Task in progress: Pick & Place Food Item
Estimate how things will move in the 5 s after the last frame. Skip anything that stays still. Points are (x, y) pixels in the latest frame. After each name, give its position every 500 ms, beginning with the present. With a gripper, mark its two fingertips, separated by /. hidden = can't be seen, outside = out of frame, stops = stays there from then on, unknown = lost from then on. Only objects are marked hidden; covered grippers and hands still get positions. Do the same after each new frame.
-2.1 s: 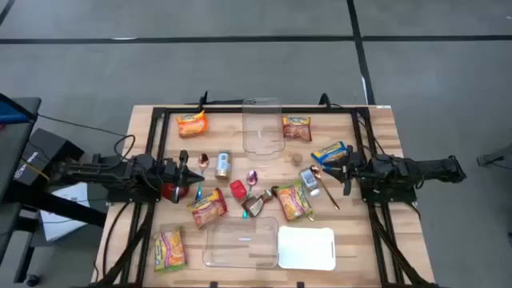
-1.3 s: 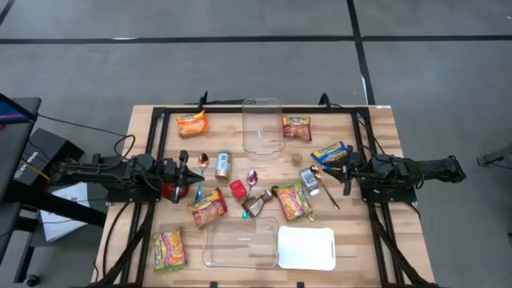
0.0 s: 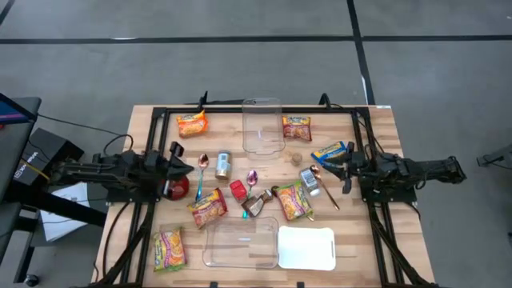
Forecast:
blue snack packet: (333, 155) (333, 155) (333, 155) (333, 155) (333, 155) (333, 155) (333, 156) (332, 156) (331, 157) (322, 144) (298, 122)
robot's left gripper: (194, 168)/(194, 168) (167, 151)/(167, 152) (178, 124)/(184, 136) (189, 113)/(198, 124) (202, 122)/(209, 133) stops
robot's right gripper: (323, 165)/(323, 160) (345, 139)/(345, 134) (351, 126)/(354, 120) (344, 137)/(352, 128) (329, 147)/(336, 141) (326, 157)/(333, 153) (331, 154)/(338, 150) (330, 156)/(336, 153) (333, 155)/(333, 154) (329, 140)/(329, 140) (301, 115)/(301, 115)

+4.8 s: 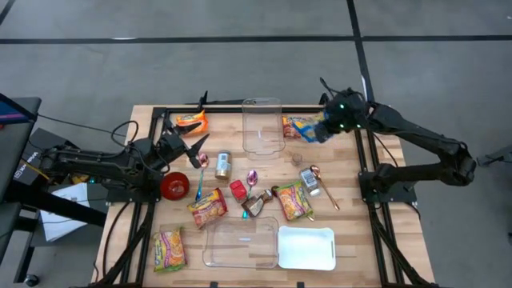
blue snack packet: (310, 128) (280, 113) (263, 110) (259, 112) (259, 119) (260, 118) (262, 124) stops
robot's left gripper: (202, 123)/(210, 133) (197, 117)/(205, 126) (196, 119)/(204, 126) (197, 121)/(205, 128) (197, 121)/(205, 128) (197, 121)/(205, 128) (197, 121)/(205, 128) (197, 120)/(205, 128) (198, 122)/(206, 130) (190, 107)/(199, 116) (190, 107)/(197, 114)
robot's right gripper: (315, 126)/(315, 126) (281, 106)/(281, 106) (268, 109)/(268, 109) (264, 111)/(264, 111) (262, 116)/(262, 116) (262, 115)/(262, 115) (259, 113)/(263, 112) (259, 110)/(264, 107) (297, 118)/(300, 114) (318, 125)/(321, 120) (321, 125)/(324, 120)

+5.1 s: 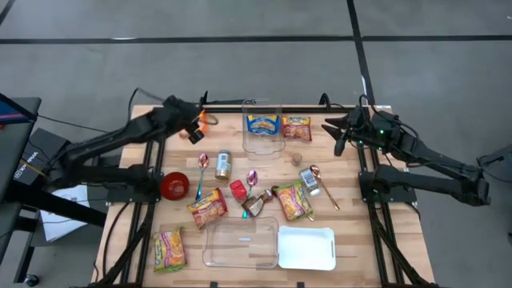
orange snack packet: (192, 124) (192, 124) (192, 125) (192, 126) (192, 126) (191, 124) (192, 126) (192, 126) (193, 124) (196, 123) (210, 116)
robot's left gripper: (194, 110)/(199, 118) (190, 109)/(194, 115) (191, 120)/(193, 127) (190, 121)/(193, 128) (191, 122)/(192, 125) (192, 119)/(194, 122) (191, 122)/(194, 128) (191, 123)/(194, 128) (193, 124)/(193, 125) (194, 124)/(194, 124) (206, 115)/(206, 115)

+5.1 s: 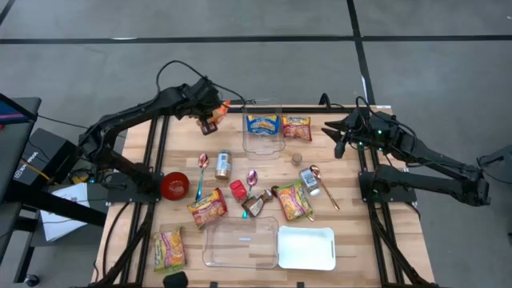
orange snack packet: (214, 114) (242, 111) (258, 110) (261, 117) stops
robot's left gripper: (211, 112)/(211, 112) (239, 108)/(239, 108) (255, 109)/(255, 109) (258, 113)/(258, 113) (264, 115)/(265, 116) (263, 119)/(265, 124) (263, 113)/(265, 119) (252, 104)/(254, 110) (226, 128)/(228, 134) (213, 154)/(215, 160) (214, 154)/(216, 159)

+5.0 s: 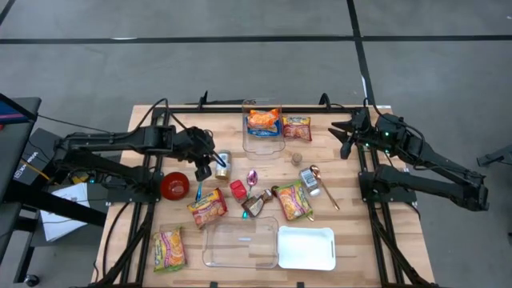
iridescent spoon with blue handle: (201, 176) (201, 176) (201, 176) (201, 176) (200, 175) (199, 174) (199, 176) (200, 175) (201, 172) (204, 166) (211, 162)
robot's left gripper: (214, 154)/(216, 159) (213, 148)/(215, 153) (201, 143)/(204, 147) (199, 149)/(201, 152) (200, 153)/(202, 156) (202, 155)/(204, 158) (204, 157)/(206, 160) (206, 158)/(206, 159) (207, 154)/(207, 154) (210, 146)/(210, 146) (215, 144)/(215, 144)

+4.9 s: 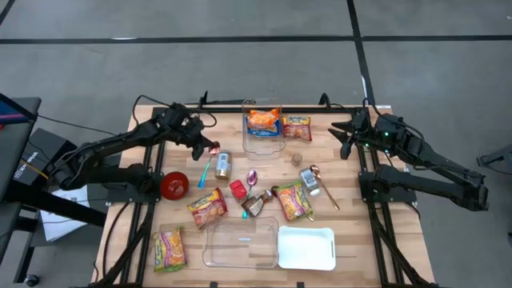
iridescent spoon with blue handle: (209, 163) (221, 158) (240, 146) (259, 138) (270, 141) (270, 140) (271, 141) (275, 144) (279, 148) (290, 160) (301, 196)
robot's left gripper: (213, 144)/(213, 144) (224, 140)/(224, 140) (236, 130)/(236, 130) (250, 123)/(250, 123) (262, 128)/(262, 128) (262, 128)/(262, 128) (263, 128)/(263, 128) (263, 128)/(263, 129) (254, 120)/(257, 125) (231, 120)/(236, 129) (214, 125)/(219, 132)
robot's right gripper: (328, 129)/(331, 124) (328, 129)/(331, 124) (318, 129)/(321, 124) (294, 136)/(296, 130) (280, 141)/(280, 135) (270, 145)/(270, 140) (268, 147)/(268, 141) (268, 144)/(268, 144) (274, 144)/(274, 144) (290, 155)/(290, 155) (306, 205)/(306, 205)

